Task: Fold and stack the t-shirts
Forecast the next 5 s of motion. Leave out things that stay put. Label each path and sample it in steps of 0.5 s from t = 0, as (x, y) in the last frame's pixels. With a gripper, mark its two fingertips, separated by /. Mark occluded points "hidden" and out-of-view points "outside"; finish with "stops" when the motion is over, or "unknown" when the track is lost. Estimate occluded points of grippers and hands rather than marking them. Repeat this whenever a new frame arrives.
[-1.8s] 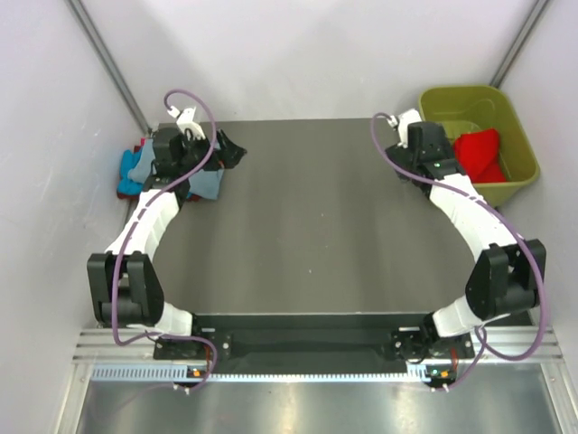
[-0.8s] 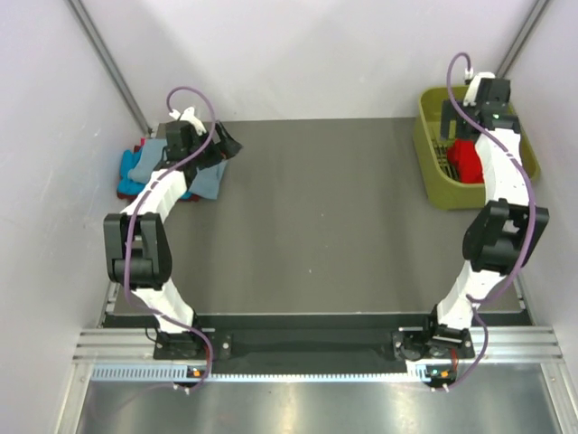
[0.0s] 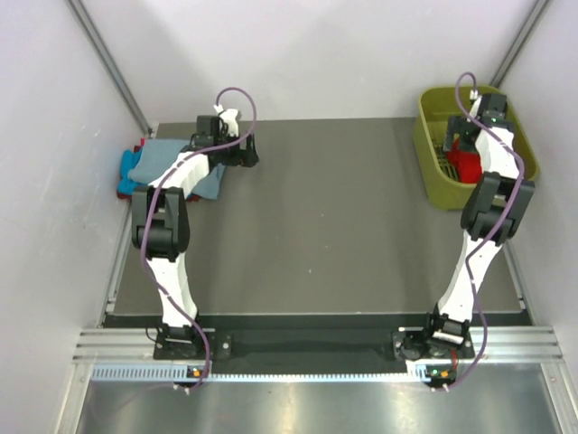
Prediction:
red t-shirt: (476, 158) (476, 149) (466, 113) (373, 123) (341, 196) (341, 200) (341, 200) (341, 200) (341, 200) (341, 199) (317, 179)
robot's left gripper: (234, 158)/(258, 160) (238, 163)/(261, 165) (240, 158)/(263, 158) (215, 148)/(233, 137) (216, 165)/(235, 154) (219, 165)/(235, 157) (215, 171)/(233, 166) (214, 172)/(232, 166) (215, 172)/(233, 166) (215, 173)/(233, 167) (208, 176)/(227, 172)
robot's right gripper: (448, 151)/(478, 154) (468, 155)/(468, 155) (484, 85)/(485, 85) (388, 87)/(389, 87) (357, 154)/(387, 139) (324, 193)/(340, 166) (306, 200)/(316, 178) (310, 196)/(317, 182) (314, 204)/(322, 187) (318, 201)/(318, 201) (291, 130)/(291, 130)

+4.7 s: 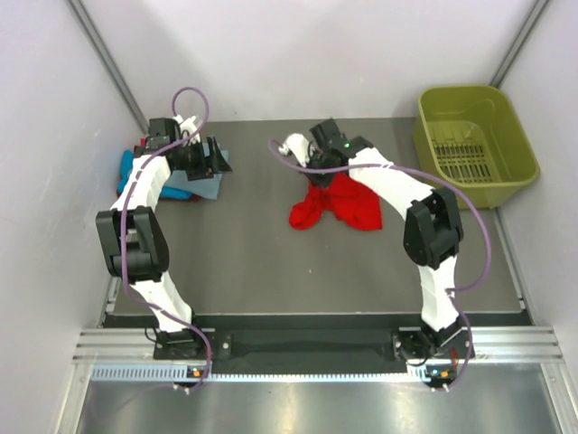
red t-shirt: (340, 198) (301, 176) (282, 182) (309, 196) (311, 196) (311, 196) (311, 196) (311, 196) (311, 196) (308, 196) (302, 192)
robot's left gripper: (215, 176)/(232, 170) (205, 175)/(224, 170) (205, 173)/(224, 168) (214, 197)/(232, 192) (218, 214)/(234, 209) (244, 221)/(260, 226) (246, 224)/(260, 232) (254, 230)/(254, 230) (248, 206)/(248, 206) (245, 207)/(245, 207) (226, 179)/(226, 179)
robot's right gripper: (314, 185)/(314, 185) (276, 109)/(276, 109) (366, 140)/(367, 139) (342, 178)/(361, 156) (319, 212)/(330, 190) (327, 223)/(338, 202) (327, 224)/(338, 204) (330, 225)/(341, 205) (329, 219)/(340, 201) (335, 210)/(337, 206) (363, 152)/(365, 150)

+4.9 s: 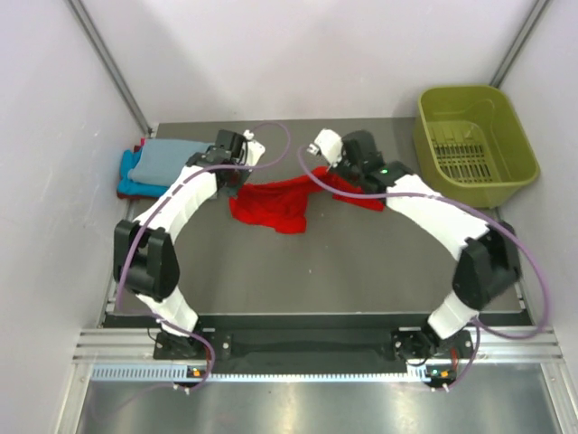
red t-shirt: (300, 196) (308, 179) (312, 207) (315, 247) (313, 232) (312, 225) stops
robot's left gripper: (231, 192)/(231, 192) (215, 150)/(215, 150) (171, 139)/(171, 139) (210, 165)/(210, 165) (222, 180)/(222, 180) (226, 170)/(226, 170) (229, 166)/(229, 166) stops
robot's right gripper: (352, 170)/(354, 168) (389, 152)/(391, 150) (458, 171)/(461, 169) (390, 182)/(392, 180) (369, 182)/(371, 181) (366, 166)/(389, 152) (350, 184)/(363, 171) (335, 197)/(344, 186) (342, 190)/(350, 182) (347, 190)/(353, 183) (350, 191)/(352, 189)

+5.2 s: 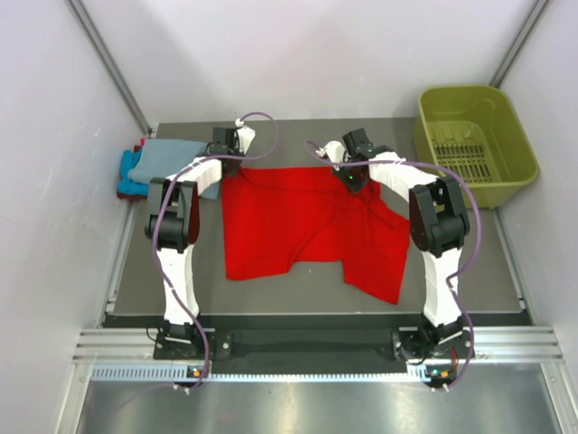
robot's right gripper: (351, 191)/(352, 190) (353, 184)/(356, 181) (351, 186)/(355, 181) (344, 190)/(347, 187) (345, 192)/(346, 190) (348, 189)/(348, 189) (353, 165)/(354, 165) (348, 185)/(353, 179) (348, 190)/(352, 185) stops

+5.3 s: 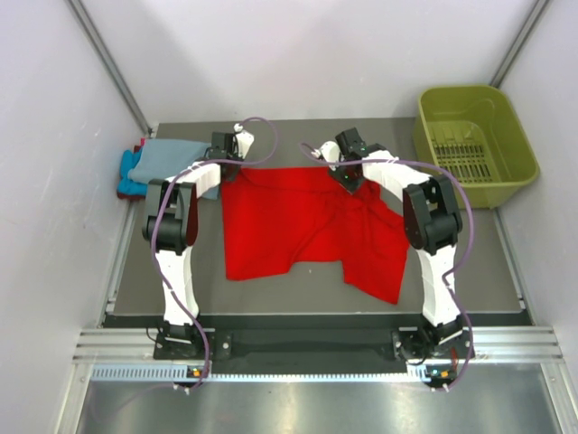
red t-shirt: (312, 225) (312, 225) (314, 217) (321, 188) (331, 179) (326, 222) (313, 248) (307, 236) (305, 214) (305, 206) (305, 205)
robot's left gripper: (229, 173)/(229, 173) (229, 174)/(229, 174) (223, 165)/(223, 165) (180, 92)/(180, 92) (126, 101)/(126, 101) (135, 112)/(135, 112) (204, 196)/(204, 196) (219, 167)/(219, 167) (219, 153)/(219, 153) (219, 144)/(219, 144) (219, 149)/(219, 149)
robot's right gripper: (350, 191)/(353, 187) (352, 188)/(352, 187) (380, 133)/(381, 133) (436, 98)/(437, 98) (529, 147)/(530, 147) outside (449, 170)/(450, 169) (414, 145)/(415, 145) (402, 123)/(403, 123) (399, 126)/(400, 126) (400, 132)/(400, 132)

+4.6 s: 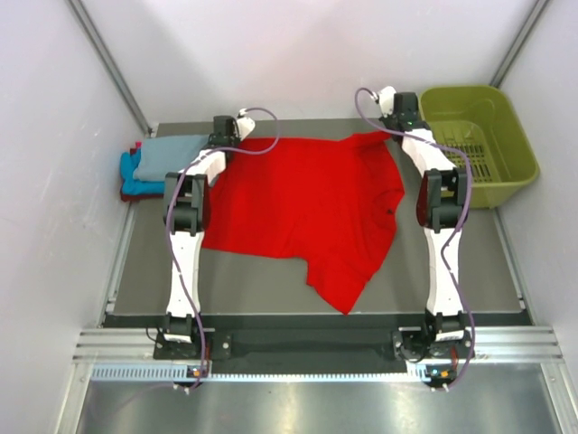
red t-shirt: (305, 204) (305, 205) (309, 203) (318, 197) (332, 204) (341, 222) (338, 217) (355, 226) (348, 217) (332, 211) (324, 206)
robot's left gripper: (219, 145)/(219, 145) (219, 149)/(219, 149) (220, 145)/(220, 145) (211, 117)/(211, 117) (188, 137)/(188, 137) (188, 164)/(188, 164) (192, 156)/(192, 156) (182, 160)/(182, 160) (190, 147)/(190, 147) (226, 164)/(226, 164) (229, 147)/(229, 147)
robot's right gripper: (399, 131)/(399, 130) (400, 132)/(400, 132) (408, 123)/(408, 123) (461, 93)/(461, 93) (515, 161)/(515, 161) (534, 185)/(535, 186) (542, 174)/(543, 174) (563, 180)/(564, 180) (530, 130)/(531, 130) (453, 127)/(453, 127) (425, 129)/(425, 129)

